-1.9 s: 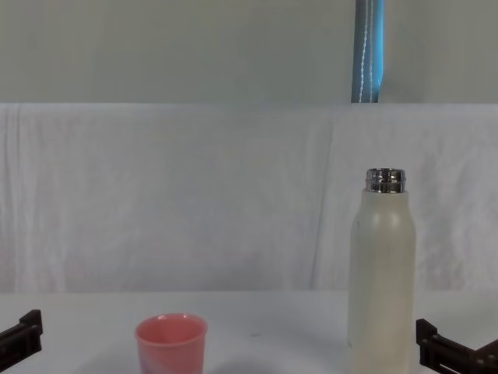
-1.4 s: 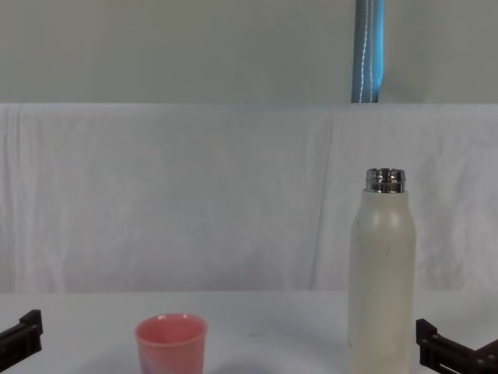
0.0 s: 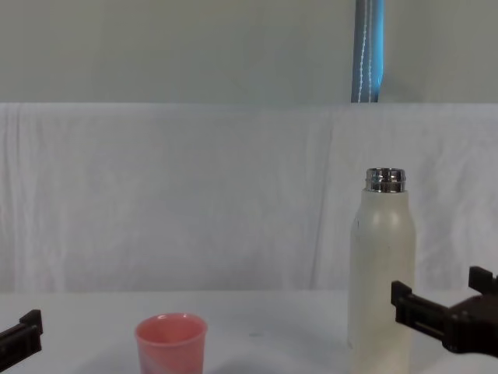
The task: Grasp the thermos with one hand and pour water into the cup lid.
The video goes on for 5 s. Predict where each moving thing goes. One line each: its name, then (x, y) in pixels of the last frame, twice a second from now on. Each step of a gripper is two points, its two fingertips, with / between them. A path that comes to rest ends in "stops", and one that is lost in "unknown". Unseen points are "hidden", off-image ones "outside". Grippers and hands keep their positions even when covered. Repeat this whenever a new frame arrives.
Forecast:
robot's right gripper: (395, 281)/(470, 270) (385, 236)/(454, 229) (374, 227)/(439, 222) (364, 222)/(428, 217) (359, 221)/(421, 218) (355, 229)/(416, 226) (356, 239)/(417, 236) (353, 248)/(413, 243) (350, 253)/(409, 248) (345, 266)/(403, 260) (343, 264)/(401, 259)

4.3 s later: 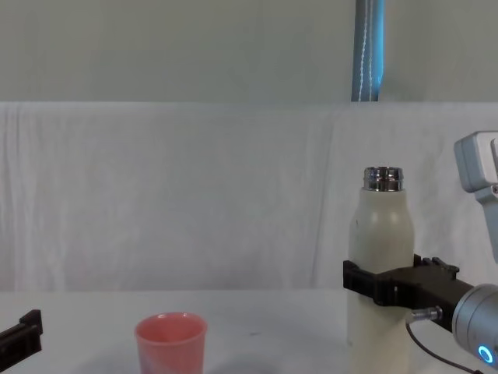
cream thermos bottle: (381, 277) (379, 276) (380, 276) (380, 276) (380, 276) (369, 254) (334, 238) (304, 242) (294, 261) (300, 273) (290, 277)
robot's right gripper: (347, 261)/(405, 256) (342, 264)/(400, 259) (344, 263)/(401, 259) (345, 263)/(400, 259) (345, 263)/(400, 259) (334, 245)/(388, 230) (300, 246)/(348, 210) (271, 260)/(311, 210) (266, 281)/(299, 223) (280, 291)/(306, 232) (275, 300)/(298, 239)

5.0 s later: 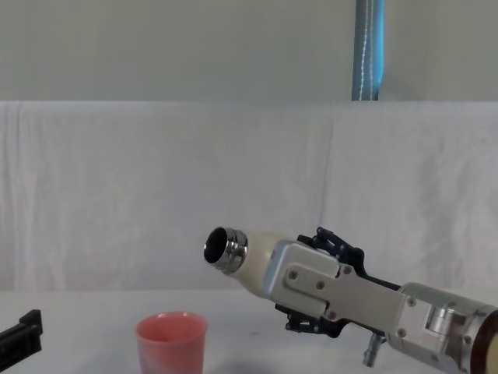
cream thermos bottle: (290, 277) (277, 275) (272, 273) (275, 271) (277, 268) (279, 265) (281, 264) (283, 265) (284, 263) stops
robot's right gripper: (275, 300)/(298, 239) (261, 301)/(282, 240) (254, 299)/(272, 236) (259, 296)/(274, 234) (260, 295)/(272, 232) (263, 293)/(274, 231) (266, 292)/(275, 230) (268, 293)/(275, 231) (269, 292)/(275, 230) stops

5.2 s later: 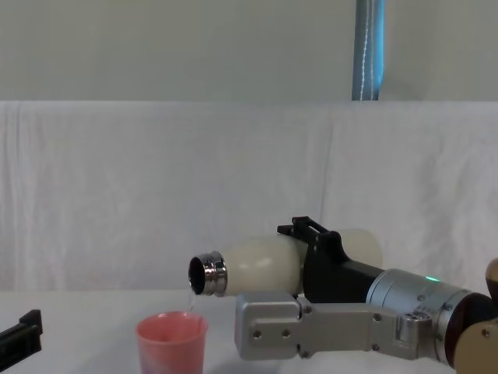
cream thermos bottle: (288, 262) (291, 262) (293, 263) (294, 265) (294, 267) (293, 268) (293, 265) (294, 262) (291, 267) (290, 271) (297, 256)
robot's right gripper: (273, 290)/(278, 229) (277, 290)/(281, 229) (279, 290)/(282, 229) (280, 293)/(284, 232) (277, 298)/(283, 236) (278, 298)/(282, 236) (280, 292)/(283, 231) (280, 289)/(283, 228) (276, 296)/(282, 234) (270, 301)/(282, 238) (271, 278)/(297, 217)

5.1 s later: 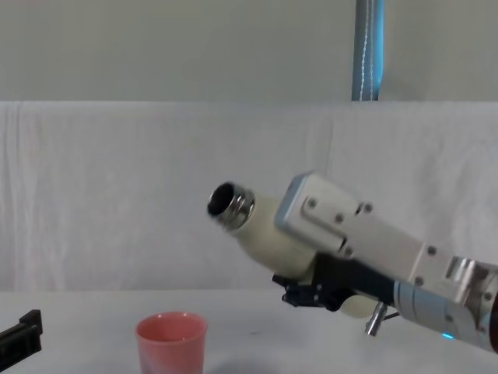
cream thermos bottle: (299, 253) (337, 238) (363, 241) (374, 249) (381, 256) (387, 263) (387, 269) (387, 274) (385, 279) stops
robot's right gripper: (274, 271)/(305, 213) (306, 246)/(353, 208) (328, 238)/(382, 217) (345, 241)/(400, 229) (356, 246)/(413, 239) (351, 251)/(407, 244) (346, 255)/(403, 249) (351, 262)/(408, 256) (350, 269)/(406, 262) stops

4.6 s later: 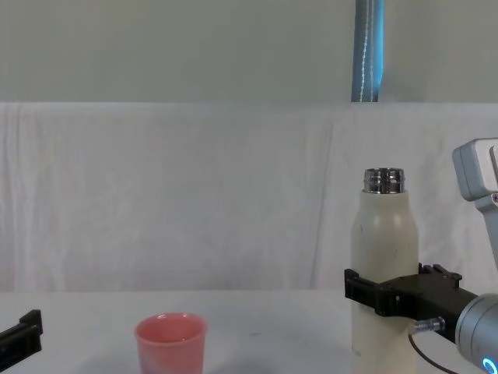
robot's right gripper: (349, 270)/(405, 263) (347, 270)/(407, 263) (348, 269)/(407, 262) (352, 274)/(412, 268) (360, 278)/(420, 271) (363, 279)/(424, 272) (381, 285)/(443, 278) (402, 286)/(469, 279) (398, 274)/(470, 268) (391, 289)/(464, 283) (387, 296)/(460, 288)

